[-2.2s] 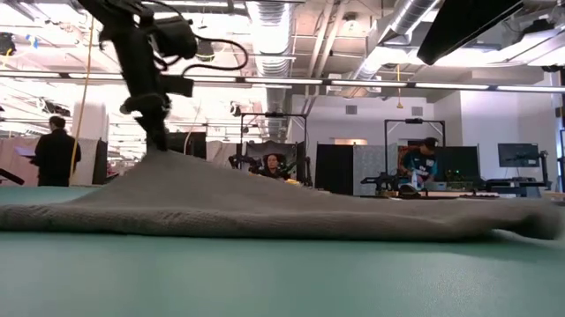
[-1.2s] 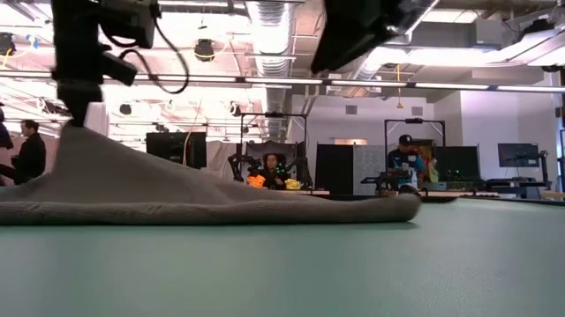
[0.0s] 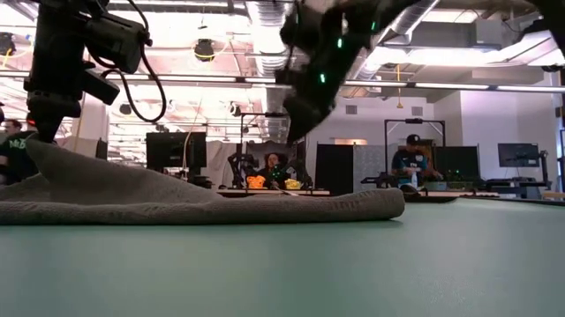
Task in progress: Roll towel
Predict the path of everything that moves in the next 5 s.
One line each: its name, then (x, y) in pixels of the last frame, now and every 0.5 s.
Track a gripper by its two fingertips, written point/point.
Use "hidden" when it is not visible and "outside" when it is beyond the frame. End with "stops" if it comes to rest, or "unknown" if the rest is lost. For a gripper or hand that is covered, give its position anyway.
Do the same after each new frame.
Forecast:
robot's left gripper: (42, 139)/(42, 139) (42, 139)/(42, 139) (42, 139)/(42, 139) (42, 139)/(42, 139) (42, 139)/(42, 139) (46, 141)/(46, 141) (47, 142)/(47, 142) (60, 146)/(60, 146) stops
robot's right gripper: (283, 147)/(290, 142) (258, 170)/(257, 164) (271, 179)/(268, 176) (275, 189)/(271, 185) (273, 187)/(269, 184) (276, 190)/(274, 188) (283, 192)/(282, 190) (291, 191)/(291, 190) (269, 176)/(269, 174) (276, 186)/(276, 186) (286, 172)/(286, 172)

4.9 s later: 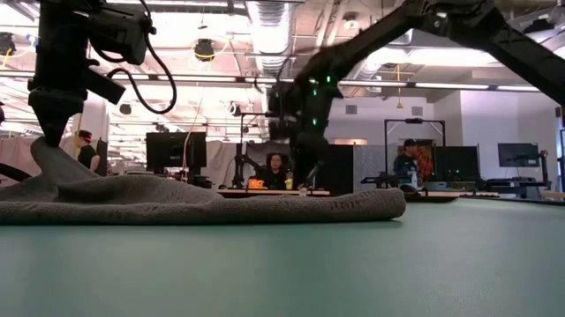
grey towel: (161, 199) (161, 199) (173, 203) (225, 214) (258, 222) (262, 225) (263, 225) (263, 225) (264, 225) (265, 224) (263, 211)
robot's left gripper: (56, 145)/(56, 145) (56, 145)/(56, 145) (68, 148)/(68, 148) (80, 148)/(80, 148) (103, 142)/(103, 142) (102, 143)/(102, 143) (102, 143)/(102, 143) (102, 143)/(102, 143) (102, 143)/(102, 143) (103, 143)/(103, 143) (111, 91)/(111, 91)
robot's right gripper: (290, 184)/(290, 184) (279, 179)/(279, 179) (312, 217)/(312, 217) (387, 239)/(387, 239) (426, 154)/(427, 154) (361, 124)/(360, 120) (372, 186)/(366, 184) (370, 202)/(364, 199) (375, 203)/(372, 203) (377, 191)/(377, 191) (356, 142)/(356, 142)

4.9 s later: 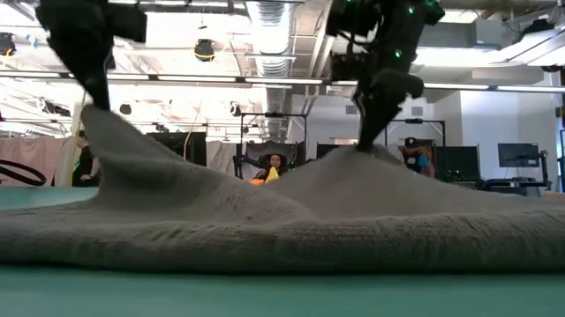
grey towel: (267, 214) (247, 201) (252, 208) (264, 216) stops
robot's left gripper: (110, 108)/(110, 108) (45, 101)/(45, 101) (68, 127)/(68, 127) (81, 153)/(81, 153) (91, 152)/(91, 152) (52, 131)/(52, 131) outside outside outside outside outside
robot's right gripper: (357, 148)/(357, 148) (346, 159)/(346, 159) (361, 174)/(361, 174) (355, 175)/(355, 175) (342, 173)/(341, 169) (328, 128)/(331, 124) (343, 126)/(343, 123) (348, 123)/(345, 121) stops

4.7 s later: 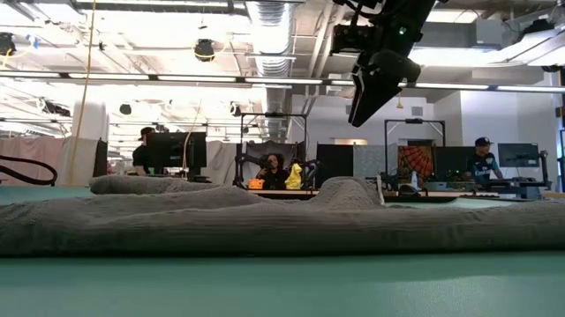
grey towel: (265, 220) (263, 220) (256, 219) (251, 218) (251, 217) (254, 218) (260, 221) stops
robot's left gripper: outside outside outside outside outside outside outside (39, 152)/(64, 149) (58, 182)/(83, 172) (80, 197)/(105, 190) (99, 192)/(101, 192)
robot's right gripper: (351, 125)/(348, 122) (351, 124)/(347, 122) (303, 139)/(301, 137) (292, 210)/(292, 210) stops

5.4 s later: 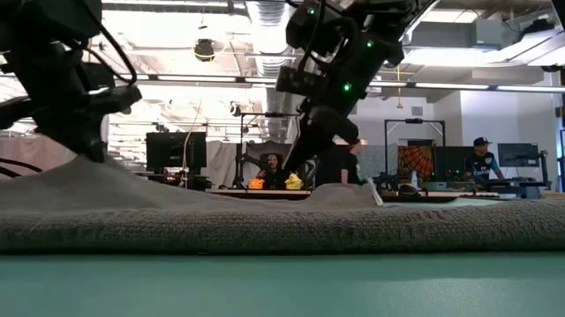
grey towel: (260, 218) (264, 220) (266, 220) (267, 221) (268, 221) (270, 221) (271, 221) (273, 222) (277, 224) stops
robot's left gripper: (102, 163)/(102, 163) (97, 174)/(99, 174) (62, 178)/(73, 181) (160, 138)/(168, 130) (115, 212)/(124, 210) (143, 167)/(150, 160) (166, 138)/(171, 124) (169, 149)/(173, 134) (205, 95)/(204, 71) (226, 138)/(227, 120) (237, 137)/(236, 115)
robot's right gripper: (284, 167)/(284, 166) (290, 170)/(290, 170) (319, 179)/(319, 178) (316, 175)/(316, 175) (360, 213)/(360, 212) (363, 170)/(363, 169) (444, 198)/(444, 197) (495, 159)/(494, 158) outside/(561, 121) outside outside

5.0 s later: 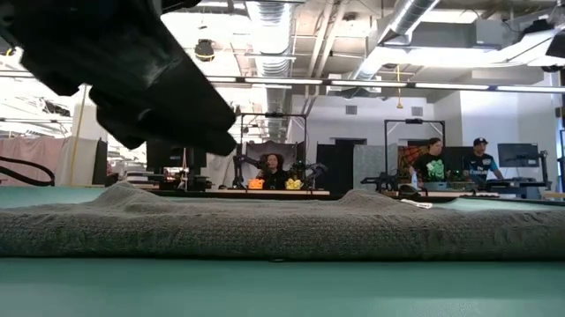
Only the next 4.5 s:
grey towel: (277, 225) (281, 223) (281, 223) (303, 214) (262, 201) (234, 192) (227, 187) (210, 181) (156, 173) (124, 167)
robot's left gripper: (237, 137)/(236, 115) (220, 167)/(217, 162) (258, 165)/(258, 165) (254, 252)/(254, 252) (254, 252)/(254, 252) (166, 114)/(166, 114) outside outside outside outside
robot's right gripper: outside outside outside outside (335, 67)/(334, 66) (284, 51)/(283, 50) (252, 49)/(251, 48) (193, 23)/(193, 22) outside outside

